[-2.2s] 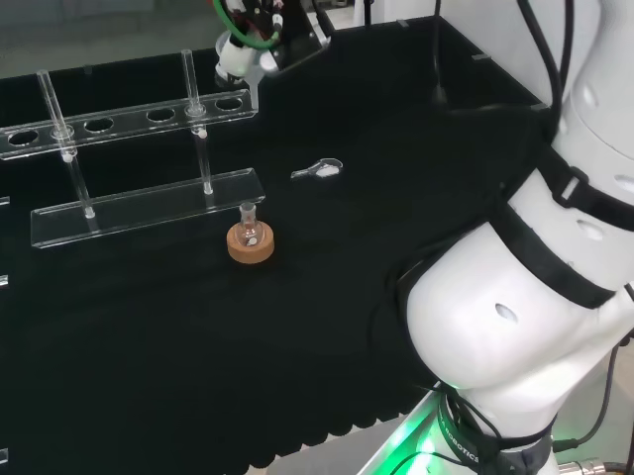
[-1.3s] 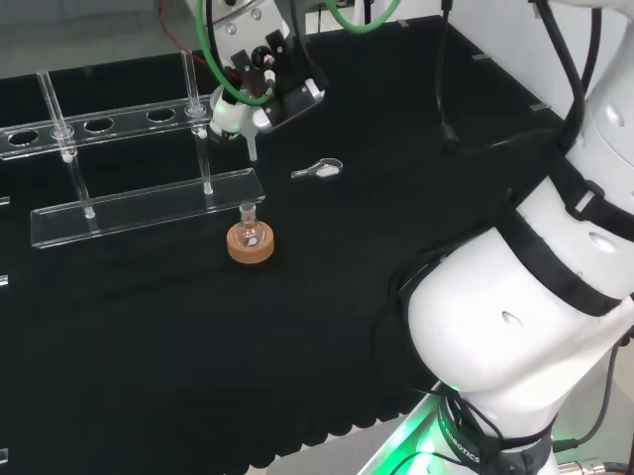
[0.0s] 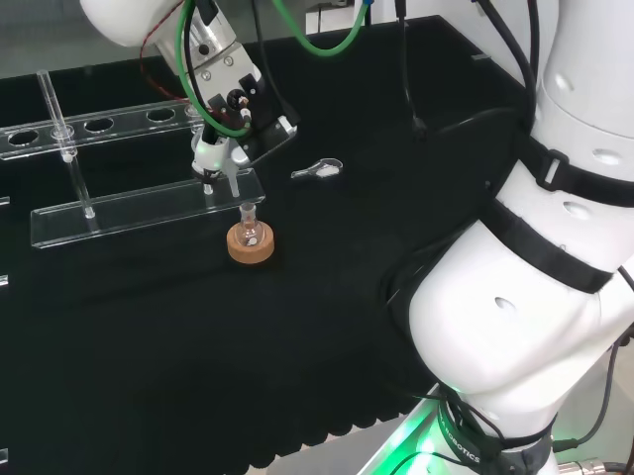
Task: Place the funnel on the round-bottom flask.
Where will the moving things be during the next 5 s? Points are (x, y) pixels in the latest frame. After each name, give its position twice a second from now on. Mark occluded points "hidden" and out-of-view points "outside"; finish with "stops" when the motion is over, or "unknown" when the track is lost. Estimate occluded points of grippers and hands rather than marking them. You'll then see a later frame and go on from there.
small clear funnel: (230, 172) (230, 148) (227, 143) (236, 174) (233, 180) (234, 186) (237, 188) (243, 187) (247, 187) (247, 191) (248, 198)
robot's hand: (227, 147) (229, 116) (224, 112) (233, 148) (228, 150) (229, 156) (238, 156) (237, 159) (241, 156) (241, 159) (243, 170)

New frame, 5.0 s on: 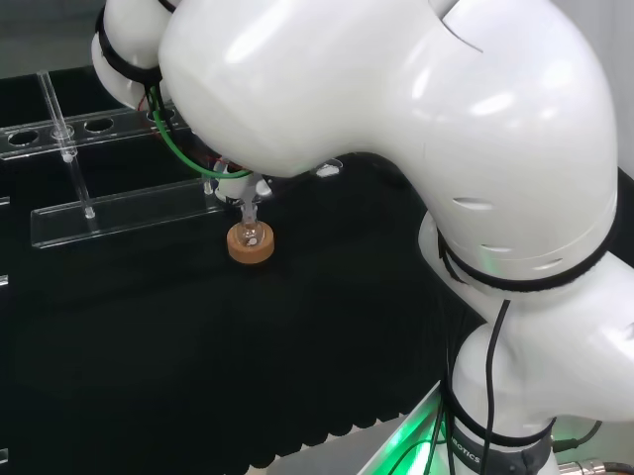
robot's hand: (243, 170) (243, 173) (244, 175) (243, 176) (239, 176) (240, 174) (239, 175) (238, 176) (239, 178) (215, 178) (203, 155)

